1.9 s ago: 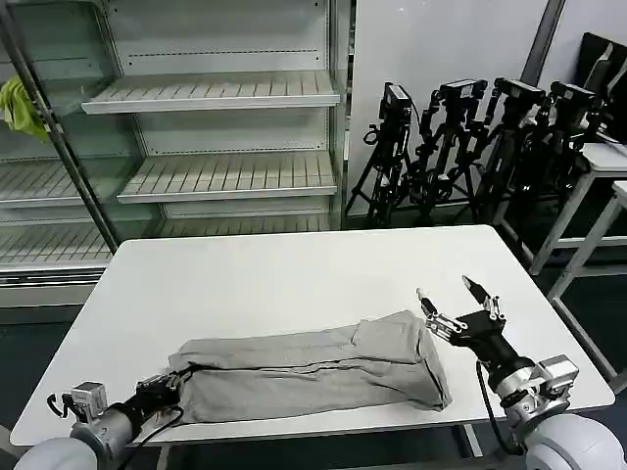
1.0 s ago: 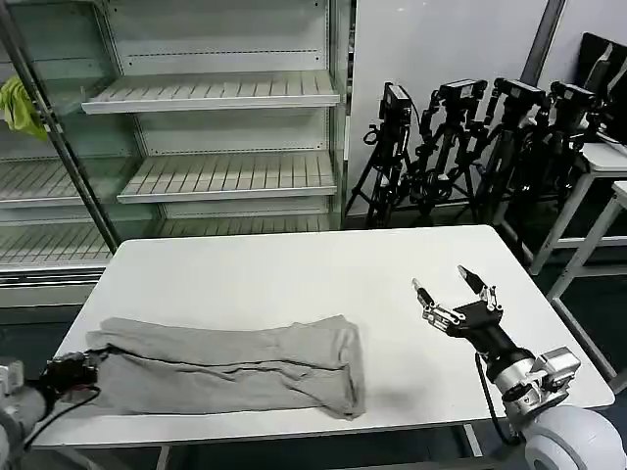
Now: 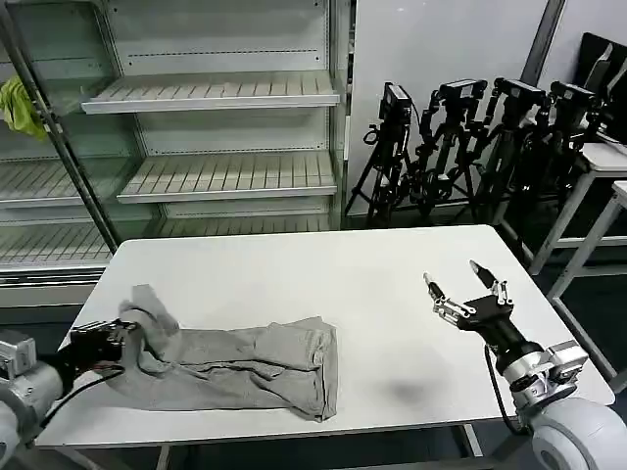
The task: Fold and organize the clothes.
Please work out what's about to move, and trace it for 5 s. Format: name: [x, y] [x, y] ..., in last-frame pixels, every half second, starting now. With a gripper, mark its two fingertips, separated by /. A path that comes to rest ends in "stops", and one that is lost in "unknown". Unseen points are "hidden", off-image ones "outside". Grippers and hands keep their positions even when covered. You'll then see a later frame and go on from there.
gray shirt: [225, 364] [246, 365] [263, 366] [267, 366] [271, 366] [273, 367] stops
robot's left gripper: [135, 310]/[137, 310] [199, 313]/[201, 313] [242, 309]/[244, 310] [267, 313]/[268, 314] [284, 317]/[285, 318] [276, 311]/[306, 323] [264, 303]/[295, 316] [201, 317]/[232, 325] [194, 349]/[226, 356] [203, 359]/[232, 366] [222, 359]/[224, 360]
robot's right gripper: [429, 273]/[468, 261] [450, 260]/[491, 248] [462, 256]/[506, 244] [468, 258]/[512, 246] [466, 262]/[510, 251] [463, 266]/[506, 255] [460, 267]/[503, 255] [453, 256]/[496, 242] [453, 251]/[498, 237] [451, 254]/[496, 240] [450, 256]/[495, 242]

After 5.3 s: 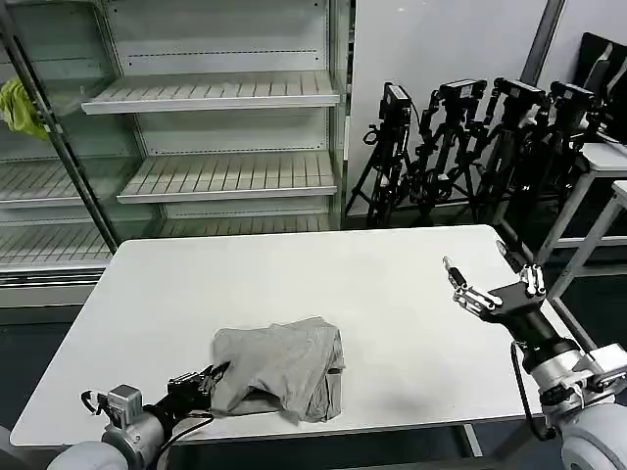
gray shirt: [279, 369] [267, 367] [205, 354] [127, 327] [124, 329] [122, 330] [152, 331] [190, 331] [218, 332] stops
robot's left gripper: [225, 359]/[226, 360] [222, 358]/[224, 359] [167, 333]/[169, 334] [70, 289]/[72, 289] [21, 273]/[23, 274] [149, 318]/[151, 319] [215, 318]/[217, 319] [243, 309]/[274, 319] [266, 291]/[298, 299] [206, 269]/[242, 279] [135, 281]/[178, 289]
robot's right gripper: [450, 256]/[495, 242] [447, 255]/[492, 241] [443, 250]/[488, 236] [438, 248]/[482, 234] [440, 249]/[483, 237] [445, 253]/[489, 241] [445, 261]/[490, 249] [448, 271]/[493, 257] [451, 280]/[496, 266] [399, 307]/[437, 295] [322, 336]/[353, 324]

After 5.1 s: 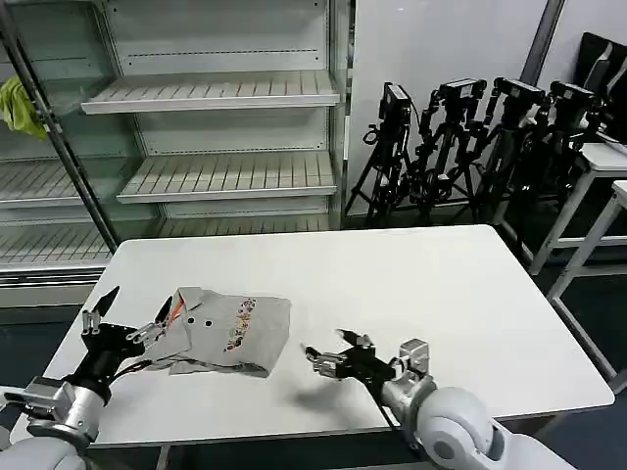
gray shirt: [218, 332] [218, 332] [218, 332] [218, 332] [228, 330] [265, 326] [319, 317] [339, 314] [346, 312] stops
robot's left gripper: [127, 284]/[171, 292] [110, 296]/[157, 301] [101, 302]/[149, 306] [99, 302]/[147, 306] [105, 303]/[152, 307] [114, 302]/[161, 306] [131, 298]/[176, 303] [144, 295]/[187, 301] [153, 295]/[195, 301] [163, 275]/[204, 282] [176, 246]/[216, 256]
robot's right gripper: [311, 341]/[341, 328] [281, 355]/[311, 342] [264, 350]/[293, 339] [269, 336]/[269, 336] [278, 331]/[278, 331] [314, 327]/[314, 327] [373, 314]/[373, 314] [383, 304]/[404, 295] [396, 292]/[425, 279] [424, 265]/[458, 252] [482, 247]/[526, 232]

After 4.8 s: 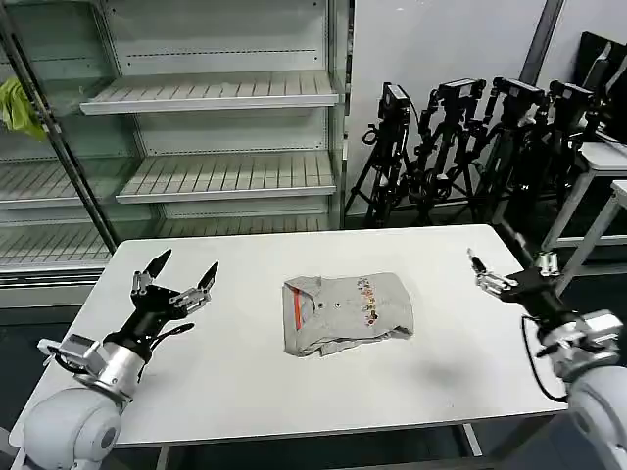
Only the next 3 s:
robot's left gripper: [169, 256]/[209, 265] [177, 239]/[216, 248] [173, 240]/[212, 248] [170, 238]/[210, 247] [171, 240]/[211, 249] stops
robot's right gripper: [464, 247]/[504, 234] [485, 249]/[530, 230] [489, 251]/[534, 232] [496, 251]/[542, 234] [498, 251]/[546, 234] stops

